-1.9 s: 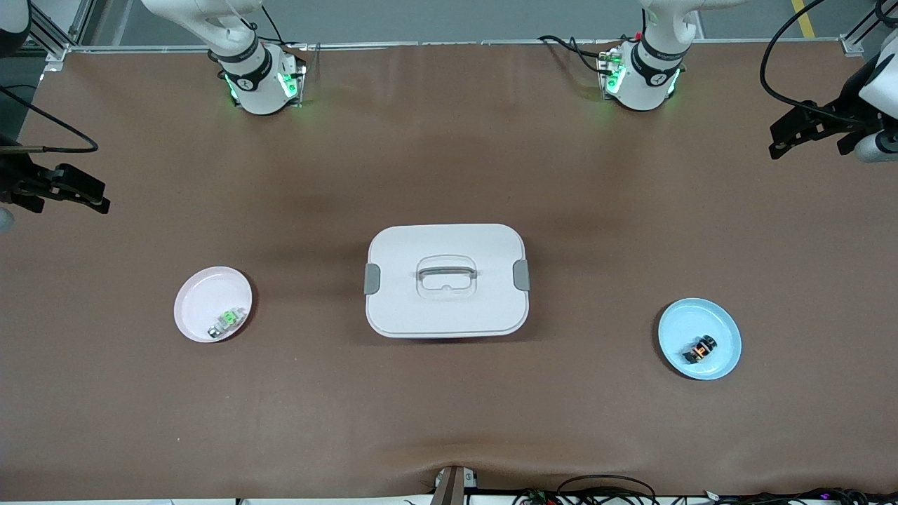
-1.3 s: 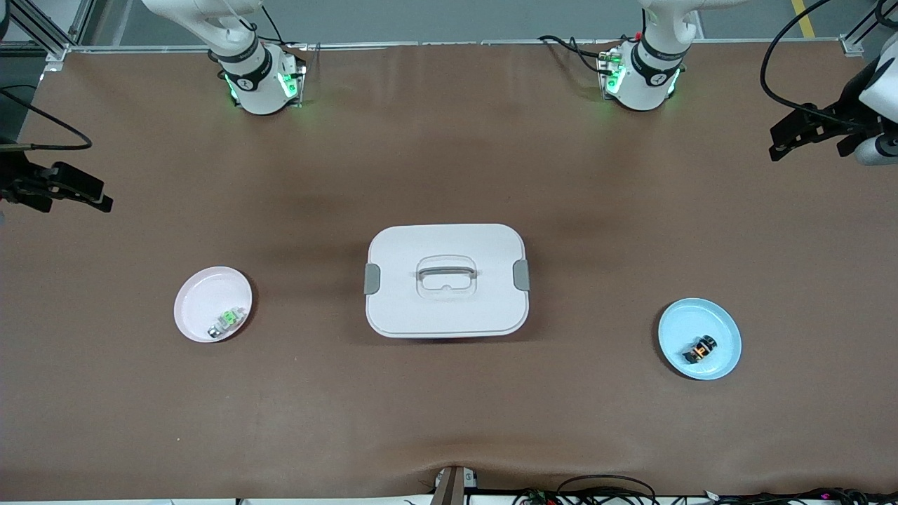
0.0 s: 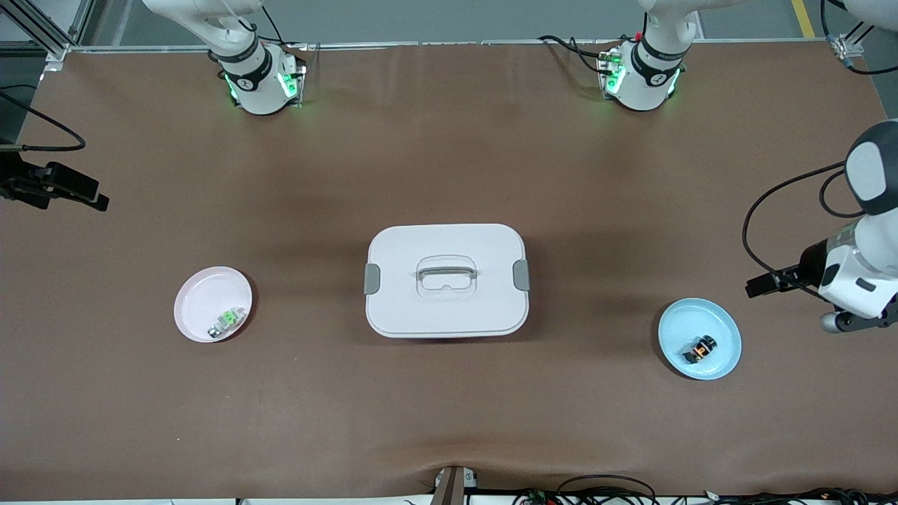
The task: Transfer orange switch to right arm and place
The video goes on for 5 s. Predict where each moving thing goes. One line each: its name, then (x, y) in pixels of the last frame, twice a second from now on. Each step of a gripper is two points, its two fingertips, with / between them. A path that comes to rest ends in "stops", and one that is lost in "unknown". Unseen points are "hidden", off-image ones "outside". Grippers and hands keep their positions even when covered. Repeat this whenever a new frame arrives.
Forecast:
robot's left gripper: (751, 293)/(797, 283) (731, 320)/(772, 307) (716, 338)/(751, 321) (707, 353)/(738, 333) (700, 361)/(727, 339) (691, 362)/(720, 341) stops

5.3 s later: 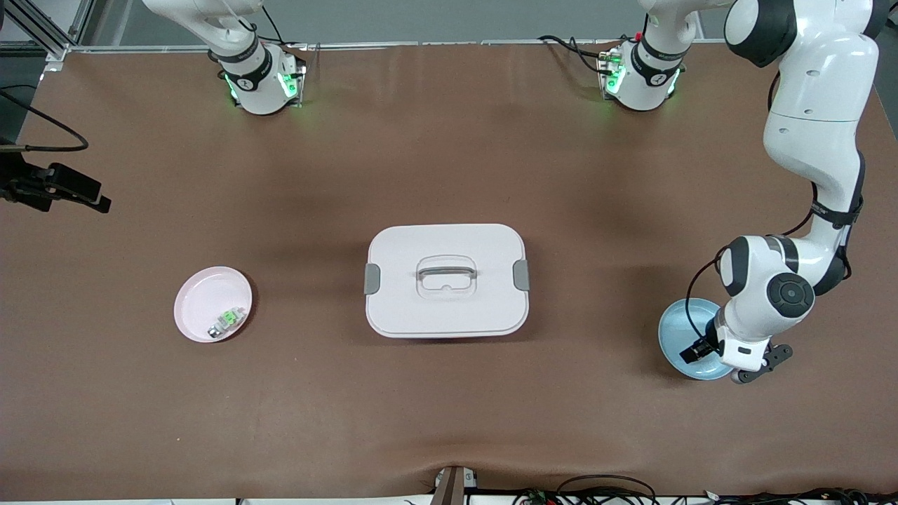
orange and black switch: (700, 349) (706, 353) (683, 345) (637, 317) (574, 280) (516, 244) (474, 219) (449, 210) (437, 208) (432, 206) (430, 208)
robot's left gripper: (687, 357)/(715, 339) (697, 363)/(719, 348) (676, 355)/(699, 337) (629, 326)/(651, 305) (565, 290)/(586, 266) (500, 253)/(518, 225) (459, 229)/(475, 199) (436, 218)/(451, 187) (425, 217)/(440, 186) (423, 217)/(437, 187) (420, 220)/(433, 188)
robot's right gripper: (52, 206)/(106, 207) (51, 206)/(106, 208) (51, 207)/(105, 208) (44, 210)/(98, 212) (36, 227)/(88, 232) (91, 253)/(136, 259) (116, 240)/(154, 241) (134, 199)/(161, 196) (192, 170)/(216, 166) (287, 155)/(313, 151) (348, 176)/(374, 173)

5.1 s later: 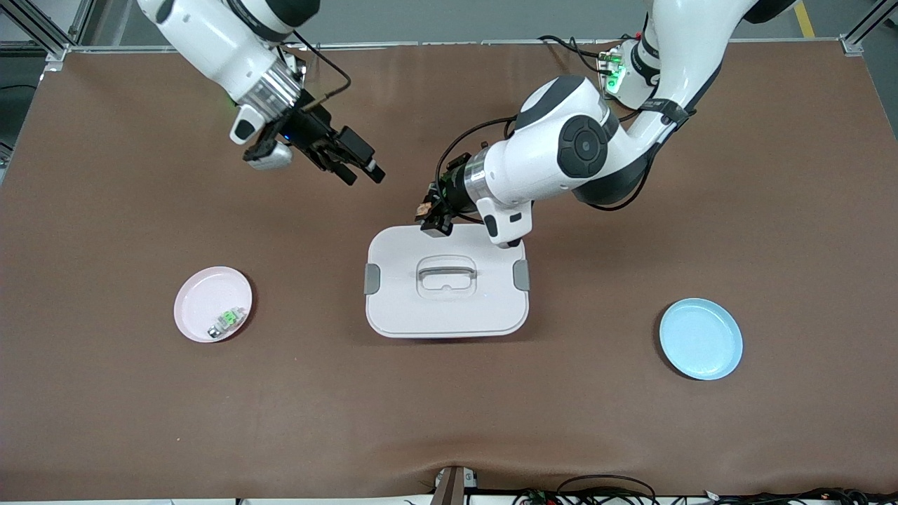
orange and black switch: (429, 209) (429, 212) (429, 213) (429, 213) (429, 213) (429, 213) (429, 215) (428, 217) (396, 224) (295, 236) (219, 249)
robot's left gripper: (419, 220)/(432, 188) (419, 221)/(432, 190) (420, 222)/(432, 191) (420, 223)/(433, 192) (420, 223)/(432, 192) (420, 224)/(432, 193) (420, 226)/(434, 192) (430, 239)/(446, 196) (484, 275)/(498, 231) (533, 292)/(552, 251) (580, 286)/(608, 249)
robot's right gripper: (355, 182)/(382, 180) (377, 193)/(404, 194) (400, 201)/(429, 202) (417, 206)/(445, 206) (426, 209)/(445, 209) (430, 210)/(443, 210) (431, 210)/(444, 210) (429, 213)/(442, 212) (395, 221)/(411, 217) (288, 236)/(306, 226) (196, 257)/(212, 242)

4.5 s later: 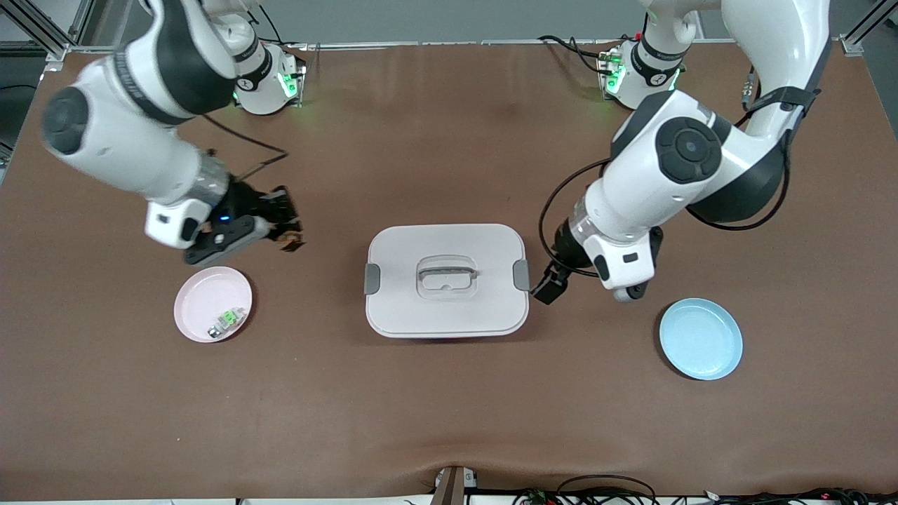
orange and black switch: (288, 237) (214, 250) (182, 262) (184, 277) (188, 289) (192, 297) (199, 300) (205, 302) stops
robot's left gripper: (536, 292)/(555, 251) (583, 286)/(612, 250) (624, 293)/(659, 261) (674, 289)/(714, 261) (716, 279)/(762, 254) (741, 250)/(792, 232) (759, 214)/(816, 205) (758, 191)/(817, 187) (758, 184)/(818, 183) stops
robot's right gripper: (280, 237)/(298, 227) (192, 258)/(208, 242) (169, 264)/(182, 246) (178, 287)/(188, 269) (176, 302)/(184, 285) (185, 304)/(192, 288) (192, 309)/(200, 294) (200, 310)/(207, 295) (201, 308)/(208, 293) (202, 308)/(210, 290) (196, 311)/(212, 277)

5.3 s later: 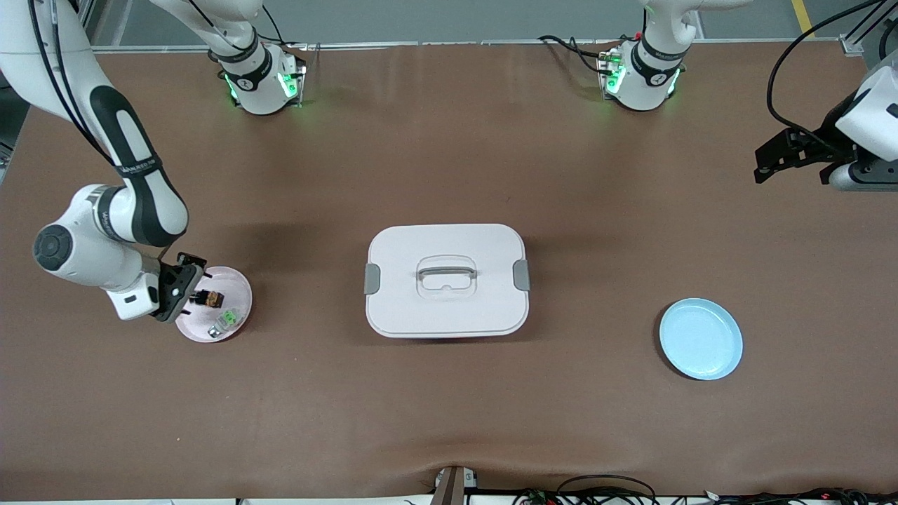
robot's right gripper: (187, 310)/(207, 277) (169, 313)/(198, 280) (111, 318)/(154, 292) (89, 319)/(137, 303) (23, 311)/(77, 297) (21, 267)/(74, 260) (40, 253)/(92, 253) (30, 251)/(84, 250) (34, 249)/(89, 247) (42, 242)/(98, 243) (33, 241)/(89, 243)

